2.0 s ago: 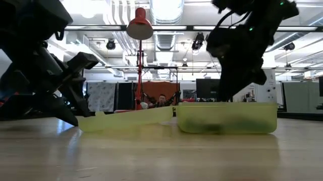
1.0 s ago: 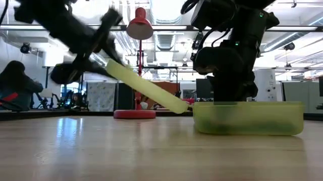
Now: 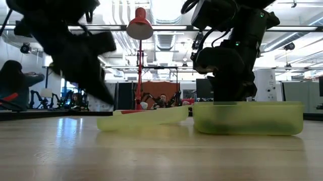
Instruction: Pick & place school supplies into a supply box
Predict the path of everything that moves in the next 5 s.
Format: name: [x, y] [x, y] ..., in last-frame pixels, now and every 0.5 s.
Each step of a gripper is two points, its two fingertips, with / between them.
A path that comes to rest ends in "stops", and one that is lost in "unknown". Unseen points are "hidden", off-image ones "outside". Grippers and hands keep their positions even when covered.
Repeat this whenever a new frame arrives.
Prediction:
translucent green supply box: [212, 119] [211, 119] [219, 119] [228, 112] [224, 106] [221, 101] [224, 102] [231, 108] [239, 113] [208, 112] [208, 112]
robot's left gripper: [116, 104]/[115, 104] [108, 120]/[105, 124] [123, 131]/[120, 136] [131, 97]/[129, 99] [152, 67]/[153, 65] [161, 55]/[162, 51] [171, 60]/[173, 56] [210, 56]/[214, 52] [238, 138]/[243, 139] [220, 61]/[224, 58] [148, 23]/[151, 17]
robot's right gripper: [218, 124]/[220, 125] [218, 124]/[220, 125] [220, 125]/[222, 125] [226, 127]/[228, 127] [225, 126]/[226, 126] [210, 120]/[211, 120] [230, 83]/[230, 84] [307, 59]/[310, 60] outside [307, 74]/[310, 75] [281, 41]/[284, 44]

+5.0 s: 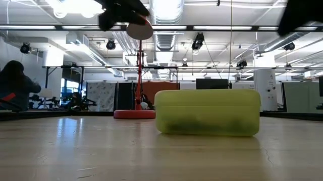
robot's left gripper: [148, 23]/[151, 17] [128, 31]/[130, 21] outside [90, 14]/[87, 5] [88, 18]/[84, 9] [90, 44]/[87, 36] [89, 48]/[87, 41] [88, 43]/[87, 36] [90, 53]/[90, 47] [92, 74]/[93, 69] [89, 93]/[90, 89]
robot's right gripper: [281, 41]/[284, 44] outside outside outside [252, 24]/[250, 28] [254, 60]/[253, 63] [258, 29]/[256, 34] stops

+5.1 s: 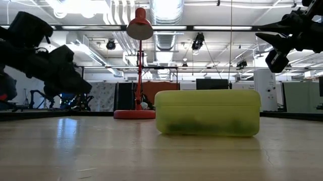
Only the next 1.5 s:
robot's left gripper: [88, 96]/[90, 93] [84, 106]/[86, 104] [82, 110]/[84, 108] [82, 110]/[84, 108]

